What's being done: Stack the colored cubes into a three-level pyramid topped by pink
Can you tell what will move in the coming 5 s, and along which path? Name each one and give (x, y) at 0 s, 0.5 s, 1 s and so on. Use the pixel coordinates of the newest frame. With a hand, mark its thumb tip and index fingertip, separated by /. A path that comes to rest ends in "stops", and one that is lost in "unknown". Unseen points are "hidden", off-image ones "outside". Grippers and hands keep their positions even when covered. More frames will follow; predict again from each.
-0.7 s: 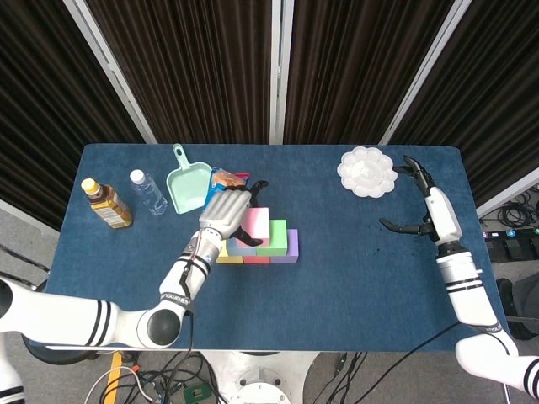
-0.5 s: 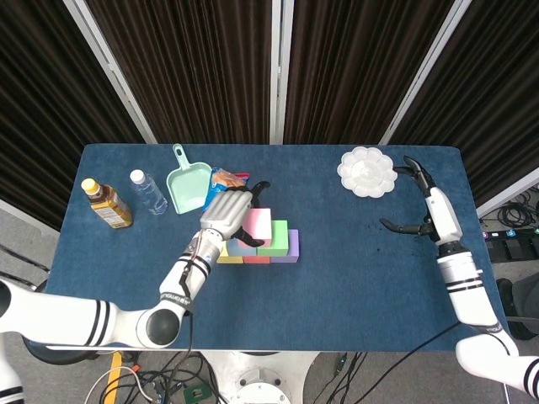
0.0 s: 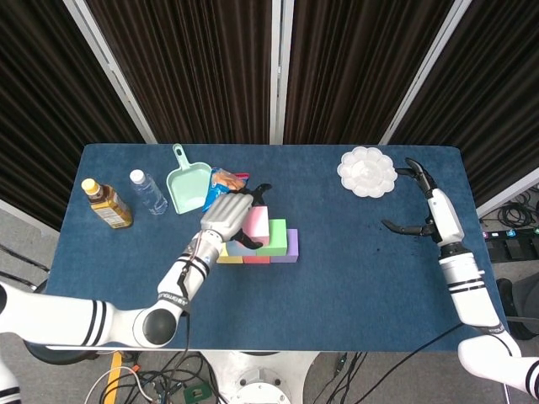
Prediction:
left robot hand: (262, 244)/(271, 186) (230, 238)/(237, 175) (162, 243)/(159, 178) (114, 252)/(98, 192) (95, 257)/(77, 202) (89, 258)/(67, 202) (90, 259)/(70, 206) (93, 260)/(75, 207) (96, 261)/(78, 208) stops
right robot hand: (382, 221)/(396, 170) (376, 223)/(388, 168) (347, 235)/(350, 175) (311, 249)/(299, 183) (279, 248)/(264, 184) (265, 245)/(250, 182) (259, 241)/(246, 180) (259, 240)/(247, 181) (261, 241)/(249, 182) (261, 242)/(249, 183) (273, 243)/(261, 180)

